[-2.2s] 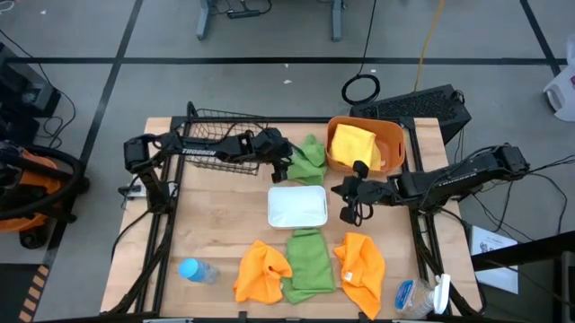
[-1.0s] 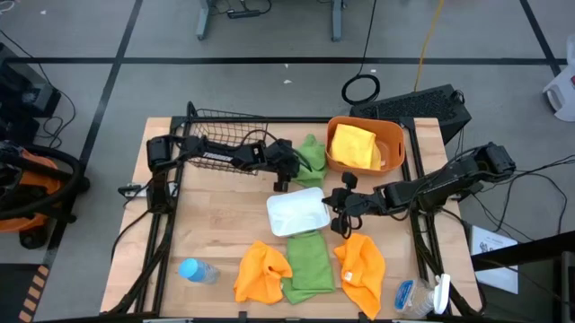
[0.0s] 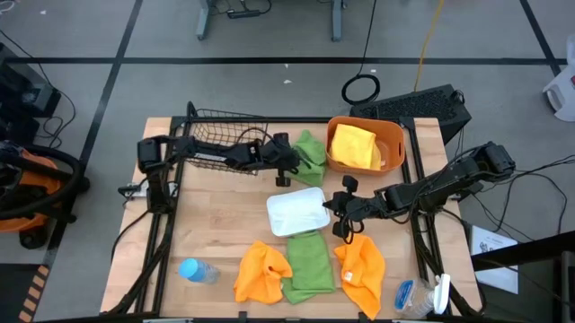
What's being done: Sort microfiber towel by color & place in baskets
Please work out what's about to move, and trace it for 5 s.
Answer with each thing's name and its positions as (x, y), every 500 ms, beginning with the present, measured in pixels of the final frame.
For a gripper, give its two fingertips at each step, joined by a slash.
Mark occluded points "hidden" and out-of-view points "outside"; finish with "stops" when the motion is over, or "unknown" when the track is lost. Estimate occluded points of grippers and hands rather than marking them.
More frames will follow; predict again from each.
green microfiber towel: (306, 158) (302, 166) (298, 159) (295, 170) (294, 173) (293, 189) (289, 195) (285, 200) (287, 204) (284, 218) (281, 215)
robot's left gripper: (297, 159)/(297, 159) (293, 153)/(293, 154) (285, 141)/(285, 142) (285, 151)/(285, 151) (286, 157)/(286, 158) (287, 172)/(287, 173) (289, 195)/(289, 196) (285, 193)/(285, 196) (252, 175)/(254, 191) (259, 191)/(260, 207) (267, 210)/(266, 227)
robot's right gripper: (323, 205)/(323, 205) (331, 209)/(331, 208) (321, 222)/(321, 221) (323, 227)/(323, 227) (311, 223)/(312, 220) (293, 213)/(306, 189) (283, 202)/(296, 183) (285, 200)/(286, 199) (292, 203)/(292, 203) (287, 220)/(287, 220) (285, 207)/(285, 207)

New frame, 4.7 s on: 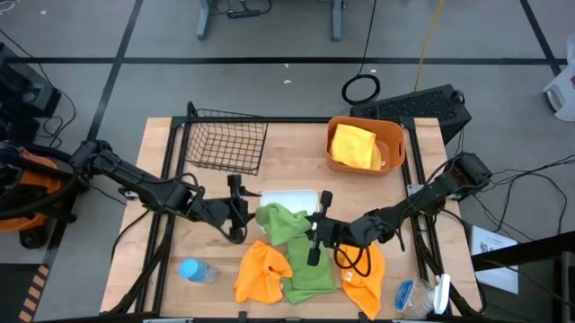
green microfiber towel: (283, 223) (280, 212) (283, 211) (286, 209) (285, 209) (287, 207) stops
robot's left gripper: (262, 197)/(262, 213) (270, 208)/(269, 226) (276, 194)/(278, 212) (280, 193)/(282, 210) (282, 197)/(282, 215) (258, 187)/(261, 203) (241, 184)/(245, 199) stops
robot's right gripper: (287, 219)/(287, 218) (284, 205)/(285, 204) (282, 215)/(284, 209) (280, 224)/(284, 205) (280, 214)/(280, 210) (283, 214)/(283, 213) (290, 208)/(291, 208) (292, 209)/(292, 209) (293, 205)/(293, 204) (292, 210)/(295, 200) (303, 222)/(306, 206)

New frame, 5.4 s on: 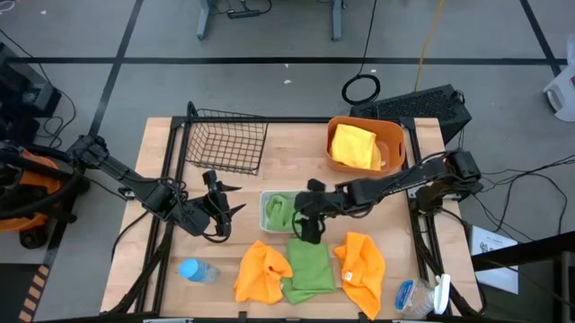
robot's left gripper: (242, 188)/(246, 204) (242, 189)/(246, 205) (243, 190)/(246, 206) (243, 190)/(246, 206) (243, 190)/(247, 206) (243, 191)/(247, 207) (244, 191)/(247, 207) (244, 191)/(247, 207) (249, 196)/(252, 212) (257, 203)/(257, 219) (257, 203)/(257, 219)
robot's right gripper: (295, 222)/(296, 210) (282, 219)/(283, 219) (283, 216)/(283, 216) (284, 210)/(284, 210) (285, 218)/(286, 215) (285, 212)/(290, 199) (285, 207)/(287, 202) (286, 205)/(289, 198) (308, 224)/(311, 215) (314, 218)/(314, 218) (314, 224)/(314, 224)

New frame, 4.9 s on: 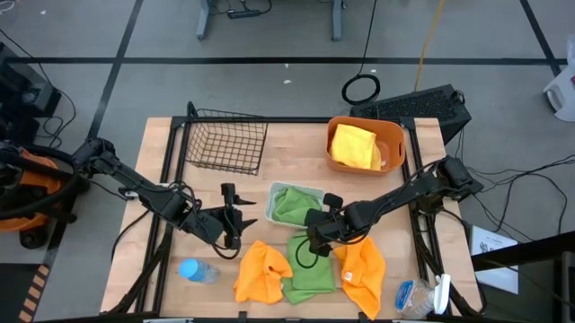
robot's left gripper: (257, 203)/(257, 219) (257, 203)/(257, 219) (257, 203)/(257, 219) (258, 202)/(258, 218) (261, 204)/(261, 219) (262, 195)/(263, 210) (259, 194)/(259, 206) (261, 204)/(261, 210) (263, 210)/(262, 216) (265, 214)/(264, 220) (260, 217)/(258, 222)
robot's right gripper: (314, 224)/(314, 224) (316, 225)/(316, 224) (332, 211)/(332, 211) (331, 208)/(331, 208) (329, 202)/(329, 202) stops

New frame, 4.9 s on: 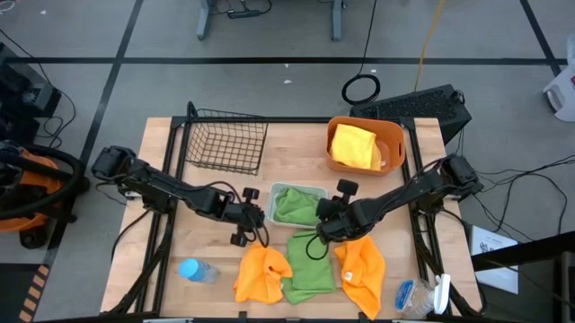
green microfiber towel: (308, 266) (307, 266) (307, 266) (306, 262) (305, 251) (304, 241) (301, 229) (297, 215) (294, 204) stops
robot's left gripper: (261, 217)/(260, 223) (259, 218)/(257, 224) (263, 220)/(261, 226) (263, 220)/(261, 226) (263, 220)/(261, 226) (264, 223)/(262, 229) (265, 233)/(262, 239) (276, 231)/(274, 239) (279, 232)/(277, 248) (281, 187)/(287, 209) (283, 188)/(285, 201)
robot's right gripper: (329, 201)/(329, 201) (337, 221)/(337, 221) (322, 260)/(325, 254) (315, 261)/(322, 247) (318, 255)/(318, 254) (317, 253)/(317, 253) (319, 230)/(319, 230) (313, 216)/(314, 216) (311, 204)/(311, 203) (305, 201)/(306, 201) (300, 205)/(301, 205)

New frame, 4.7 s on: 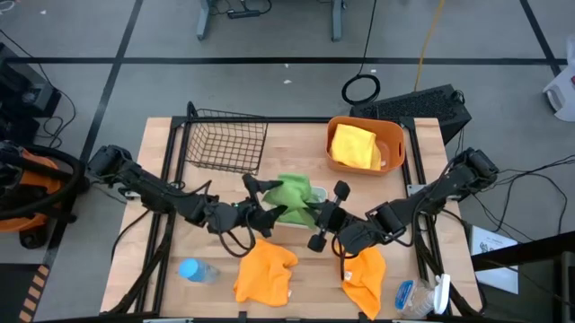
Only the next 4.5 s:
green microfiber towel: (292, 199) (294, 206) stops
robot's left gripper: (283, 183)/(289, 205) (283, 193)/(284, 197) (282, 203)/(282, 204) (284, 197)/(284, 197) (285, 198)/(285, 198) (285, 204)/(284, 206) (283, 206)/(282, 210) (278, 193)/(276, 205) (273, 194)/(271, 205) (277, 205)/(273, 217)
robot's right gripper: (302, 203)/(302, 203) (298, 210)/(299, 210) (309, 222)/(313, 211) (296, 230)/(304, 206) (286, 218)/(297, 196) (297, 208)/(299, 205) (302, 202)/(302, 202) (303, 196)/(303, 195) (301, 199)/(301, 198) (301, 201)/(302, 199)

